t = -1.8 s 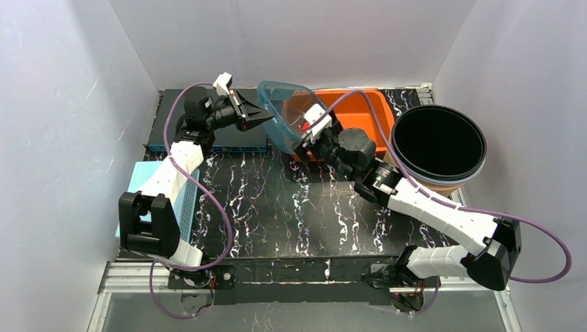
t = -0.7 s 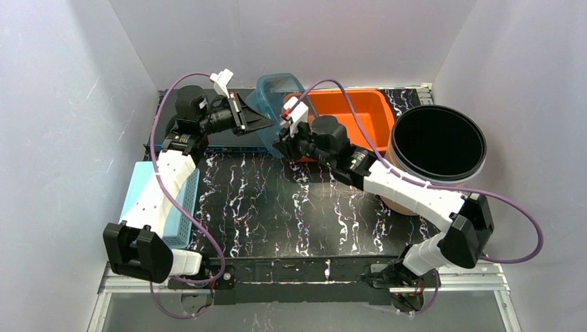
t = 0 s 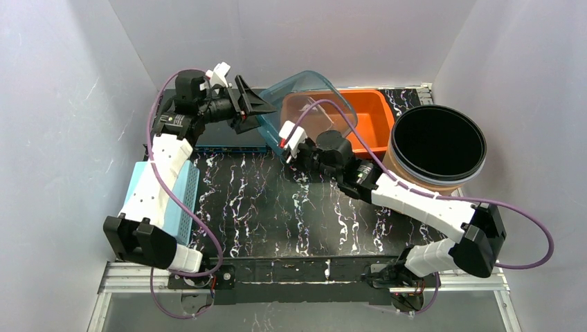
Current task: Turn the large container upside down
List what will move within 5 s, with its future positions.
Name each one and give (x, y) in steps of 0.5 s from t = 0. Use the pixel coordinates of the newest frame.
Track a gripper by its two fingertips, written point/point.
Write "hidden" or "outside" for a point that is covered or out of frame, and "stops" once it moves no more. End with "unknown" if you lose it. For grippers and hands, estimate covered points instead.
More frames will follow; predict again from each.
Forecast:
translucent teal container: (306, 115) (305, 104) (300, 101) (276, 92) (249, 113) (256, 128) (257, 136) (257, 139) (262, 139) (267, 144) (263, 160)
robot's left gripper: (265, 122)/(275, 109) (255, 138)/(263, 132) (251, 140)/(255, 137) (225, 140)/(230, 138) (195, 157)/(201, 156) (193, 158)/(200, 158) (203, 157)/(211, 158) (212, 158)/(219, 159) (214, 163)/(221, 164) (206, 166)/(241, 176) (201, 158)/(237, 168)
robot's right gripper: (282, 153)/(286, 146) (283, 161)/(285, 153) (280, 164)/(282, 156) (259, 171)/(274, 146) (267, 117)/(290, 110) (258, 113)/(277, 114) (253, 113)/(271, 117) (257, 118)/(270, 124) (258, 116)/(259, 118) (261, 128)/(263, 130) (257, 154)/(258, 154)

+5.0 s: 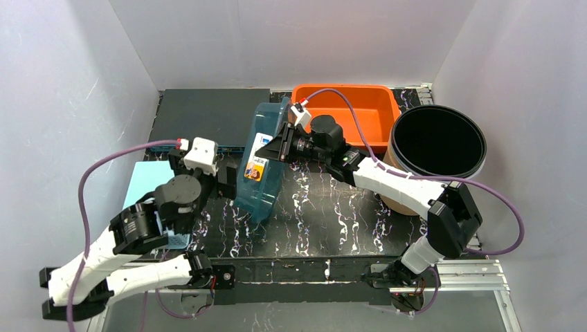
translucent teal container: (262, 161) (256, 171) (241, 198) (238, 204) (236, 208) (238, 210) (254, 201) (243, 199) (238, 201) (234, 202) (230, 203)
robot's left gripper: (201, 157)/(236, 166) (195, 160)/(226, 154) (190, 167)/(218, 154) (203, 173)/(229, 162) (209, 175)/(234, 165) stops
robot's right gripper: (257, 153)/(259, 154) (250, 163)/(251, 163) (242, 180)/(243, 182) (248, 188)/(250, 190) (255, 188)/(261, 190) (269, 193)/(270, 194) (292, 193)/(293, 193) (278, 199)/(278, 199) (275, 198)/(275, 198) (270, 199)/(270, 199) (269, 199)/(275, 201)

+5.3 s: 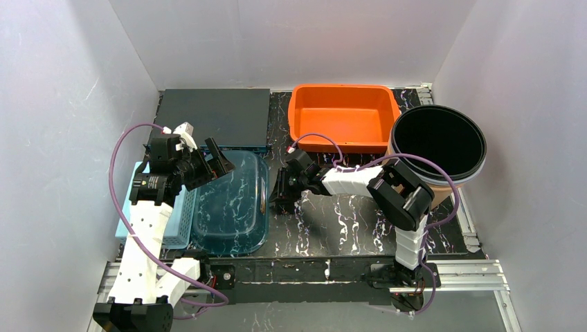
orange plastic tub: (344, 117) (344, 117) (344, 117) (344, 117) (344, 117) (344, 117) (345, 116) (345, 115) (344, 115) (341, 120) (336, 128)
robot's left gripper: (210, 178)/(234, 166) (210, 178)/(234, 166) (212, 178)/(235, 166) (213, 176)/(236, 165) (213, 178)/(236, 166) (214, 178)/(237, 166) (215, 178)/(238, 166) (215, 178)/(238, 166) (215, 178)/(238, 167) (215, 179)/(238, 167) (223, 171)/(243, 157)
robot's right gripper: (269, 200)/(275, 201) (261, 201)/(267, 202) (287, 180)/(306, 179) (337, 169)/(361, 163) (359, 171)/(383, 165) (337, 162)/(362, 158) (299, 151)/(320, 142) (293, 146)/(312, 131) (296, 149)/(310, 134) (302, 153)/(309, 145) (290, 157)/(296, 148)

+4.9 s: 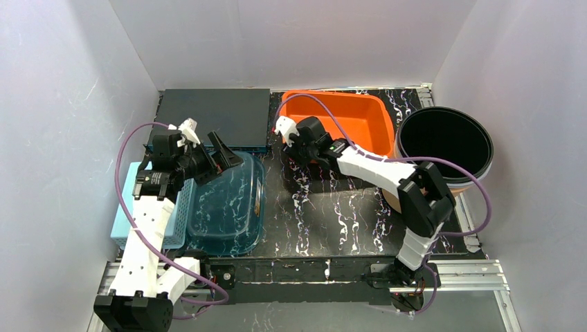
orange plastic tub: (338, 127) (326, 142) (320, 148) (317, 150) (316, 150) (314, 149) (309, 149) (292, 143) (299, 148) (309, 153) (315, 157)
robot's left gripper: (221, 173)/(242, 159) (239, 155)/(251, 136) (250, 152)/(258, 135) (263, 145)/(267, 137) (264, 142)/(266, 139) (264, 132)/(266, 130) (269, 130)/(272, 129) (269, 124)/(272, 125) (278, 133)/(282, 135) (294, 151)/(298, 155) (303, 170)/(307, 175)
robot's right gripper: (291, 157)/(297, 148) (274, 165)/(277, 159) (266, 180)/(268, 174) (263, 184)/(265, 178) (264, 182)/(266, 176) (269, 167)/(283, 147) (291, 131)/(316, 119) (309, 117)/(337, 112) (332, 89)/(357, 94) stops

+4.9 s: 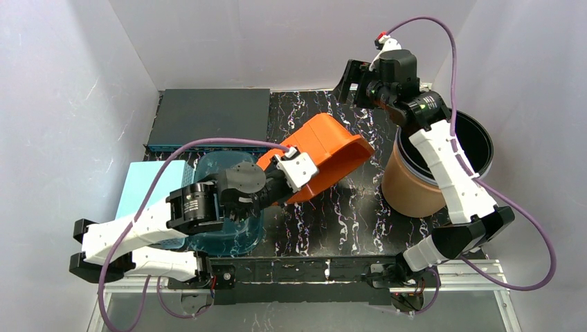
orange plastic tub: (316, 158) (313, 156) (319, 158) (326, 167) (321, 186) (318, 190) (318, 191) (318, 191) (318, 191) (318, 191) (316, 166)
robot's left gripper: (303, 167)/(306, 172) (304, 185)/(307, 190) (314, 209)/(315, 213) (323, 223)/(324, 226) (318, 238)/(319, 240) (318, 237)/(321, 243) (304, 207)/(317, 223) (254, 176)/(277, 187) (213, 171)/(244, 170) (213, 175)/(243, 171) (212, 176)/(243, 172)
robot's right gripper: (334, 91)/(360, 95) (334, 96)/(360, 99) (334, 100)/(360, 103) (331, 105)/(356, 107) (327, 117)/(351, 118) (326, 134)/(348, 133) (325, 142)/(347, 139) (304, 179)/(319, 163) (296, 226)/(293, 198) (295, 227)/(292, 200) (291, 196)/(299, 172)

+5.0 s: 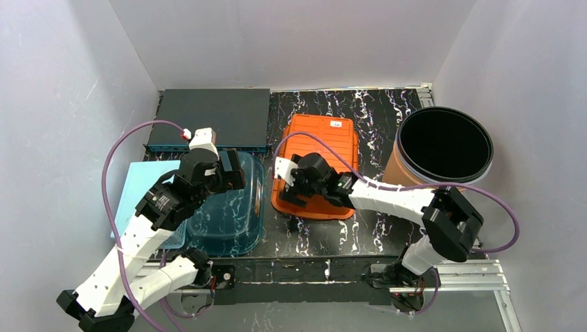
orange plastic tub: (316, 166) (324, 146) (336, 131) (348, 128) (350, 128) (353, 128) (361, 121) (369, 115) stops
robot's right gripper: (291, 194)/(299, 170) (290, 162)/(308, 147) (296, 133)/(320, 129) (311, 115)/(333, 120) (295, 135)/(317, 129) (286, 153)/(305, 142) (294, 134)/(314, 126) (302, 121)/(323, 117) (293, 130)/(313, 121) (329, 139)/(353, 132) (333, 150)/(355, 141)

